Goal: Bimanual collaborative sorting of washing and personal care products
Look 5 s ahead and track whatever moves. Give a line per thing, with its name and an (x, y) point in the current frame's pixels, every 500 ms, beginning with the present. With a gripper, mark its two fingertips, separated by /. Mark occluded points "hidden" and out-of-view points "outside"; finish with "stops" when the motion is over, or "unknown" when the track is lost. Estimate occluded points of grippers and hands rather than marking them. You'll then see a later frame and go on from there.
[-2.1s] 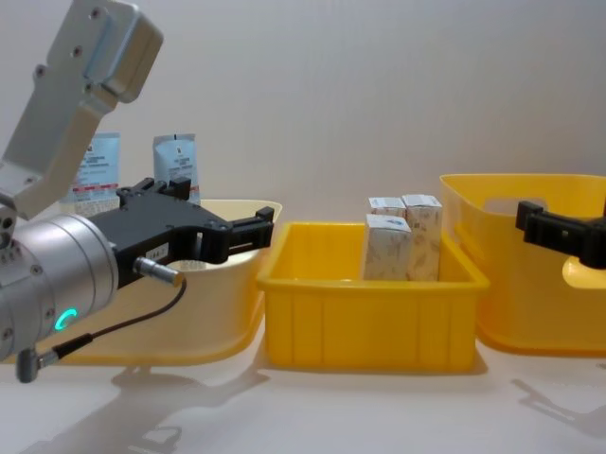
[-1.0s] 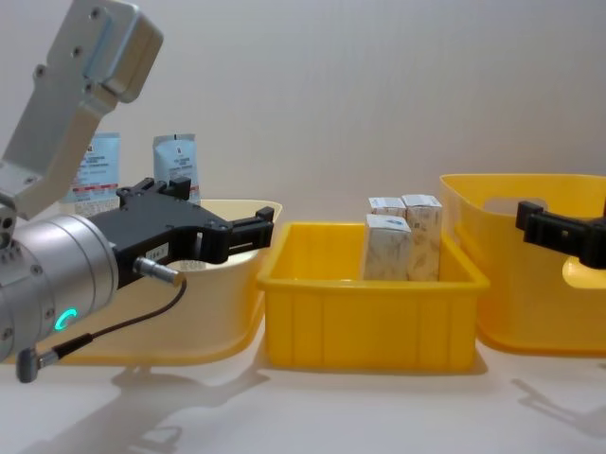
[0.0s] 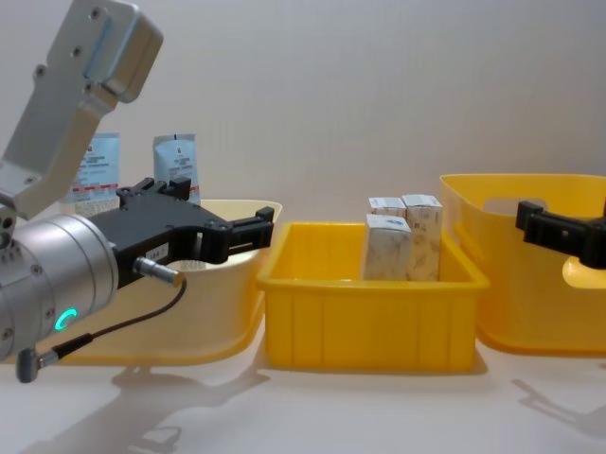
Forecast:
right gripper: (523, 217)/(604, 212) (523, 217)/(604, 212) (502, 206)/(590, 200) (462, 185)/(551, 184) (400, 183)/(475, 182) (367, 202)/(437, 199) (349, 221)/(418, 216) (354, 222)/(425, 217) (352, 222)/(422, 218) (348, 227)/(413, 223) (344, 232)/(404, 228)

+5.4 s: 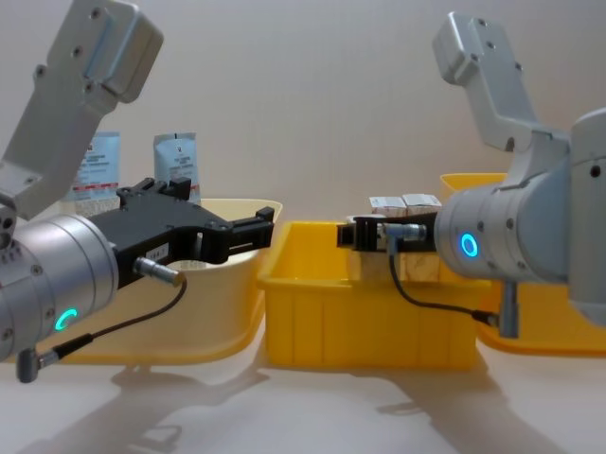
white patterned soap box: (373, 278) (369, 273) (365, 268) (367, 209) (405, 97) (495, 68) (585, 180) (595, 268) stops
left gripper: (183, 191)/(267, 225) (183, 191)/(267, 225) (183, 191)/(267, 225) (183, 191)/(267, 225) (183, 191)/(267, 225) (183, 191)/(267, 225) (183, 191)/(267, 225) (183, 191)/(267, 225) (174, 175)/(259, 209) (152, 137)/(238, 168) (135, 145)/(219, 165)
right gripper: (341, 236)/(398, 232) (341, 231)/(390, 227) (342, 226)/(382, 223) (348, 172)/(385, 170) (389, 56)/(423, 57) (479, 26)/(516, 28) (575, 40)/(597, 43) (604, 68)/(604, 70) outside outside outside

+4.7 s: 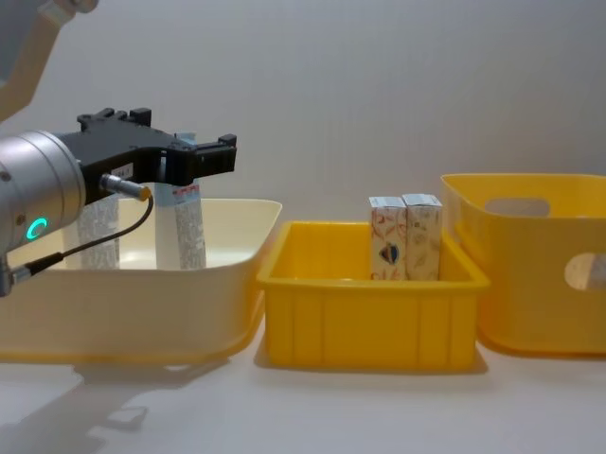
left gripper: (143, 121)/(230, 151) (131, 161)/(212, 176) (128, 194)/(203, 202) (147, 202)/(215, 208) (156, 203)/(220, 209) (180, 204)/(208, 208) (184, 205)/(206, 208) (187, 205)/(204, 208) (187, 205)/(203, 208) (187, 204)/(203, 208) (179, 197)/(195, 200)

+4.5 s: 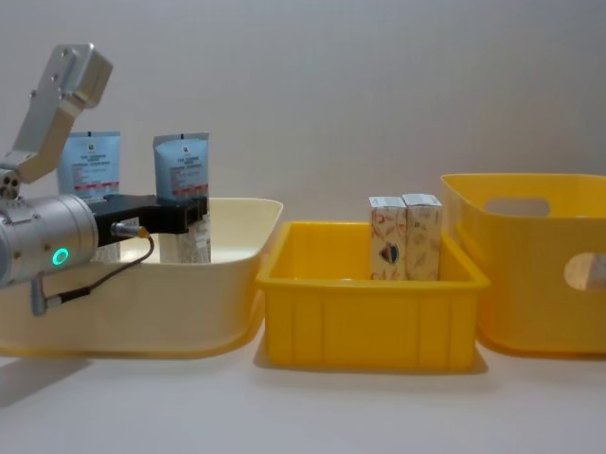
blue and white cleanser tube: (185, 224) (178, 218) (179, 193) (192, 141) (201, 118) (210, 102) (219, 83) (236, 55) (245, 38) (243, 35) (241, 34)
blue and white cleanser tube: (92, 221) (88, 218) (89, 208) (98, 188) (103, 216) (108, 257) (112, 290) stops
cream plastic bin: (131, 274) (128, 272) (128, 265) (130, 251) (130, 258) (129, 270) (129, 280) stops
left gripper: (187, 204)/(203, 208) (179, 197)/(195, 200) (179, 173)/(196, 175) (192, 124)/(209, 125) (200, 102)/(219, 103) (208, 87)/(227, 88) (217, 69)/(236, 69) (233, 38)/(252, 37) (242, 18)/(261, 16) (240, 16)/(259, 13) (238, 14)/(257, 11)
right gripper: outside outside outside outside outside outside outside outside (575, 70)/(604, 72) (518, 68)/(582, 69) (457, 73)/(521, 72)

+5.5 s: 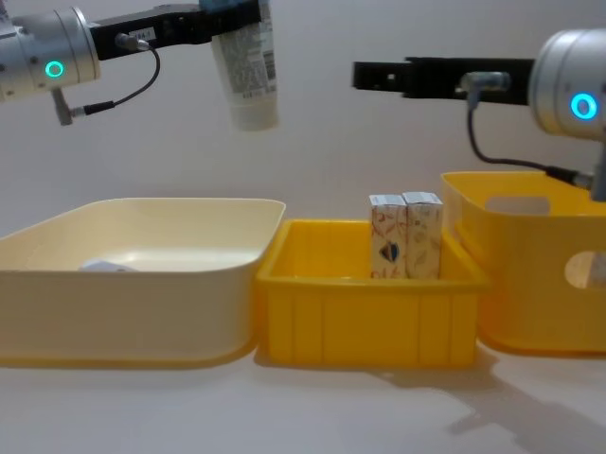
blue and white cleanser tube: (241, 34) (239, 39) (249, 64) (270, 56) (299, 37) (320, 46) (331, 54) (335, 59) stops
left gripper: (238, 14)/(257, 11) (235, 21)/(255, 19) (249, 45)/(269, 48) (270, 33)/(290, 35) (299, 7)/(318, 5) (322, 14)/(340, 12) (332, 22)/(350, 19) (337, 26)/(355, 23) stops
right gripper: (356, 76)/(419, 73) (294, 77)/(362, 73) (277, 78)/(345, 73) (277, 95)/(342, 89) (270, 110)/(333, 104) (287, 87)/(348, 80) (316, 71)/(373, 62) (312, 73)/(368, 64) (298, 91)/(351, 81) (303, 101)/(347, 91) (304, 100)/(343, 92)

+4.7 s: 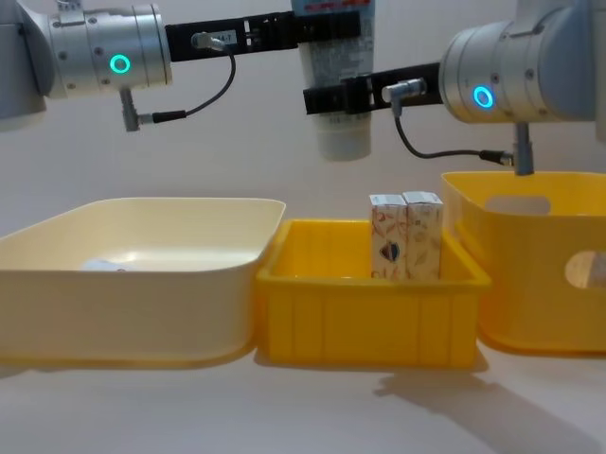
blue and white cleanser tube: (337, 61) (336, 61) (336, 61) (337, 60) (337, 59) (337, 59) (337, 59) (337, 59) (338, 59) (346, 58) (369, 50)
left gripper: (339, 26)/(357, 24) (337, 28)/(355, 25) (336, 27)/(354, 24) (336, 26)/(354, 24) (336, 26)/(354, 24) (336, 26)/(354, 24) (336, 26)/(354, 24) (336, 26)/(355, 24) (331, 27)/(358, 23) (318, 29)/(365, 23) (310, 29)/(367, 23)
right gripper: (307, 101)/(347, 92) (303, 100)/(340, 92) (301, 99)/(334, 92) (304, 99)/(332, 93) (306, 99)/(330, 94) (309, 98)/(328, 94) (311, 97)/(327, 94) (312, 97)/(327, 94) (313, 97)/(327, 94) (319, 96)/(333, 92) (344, 88)/(357, 85)

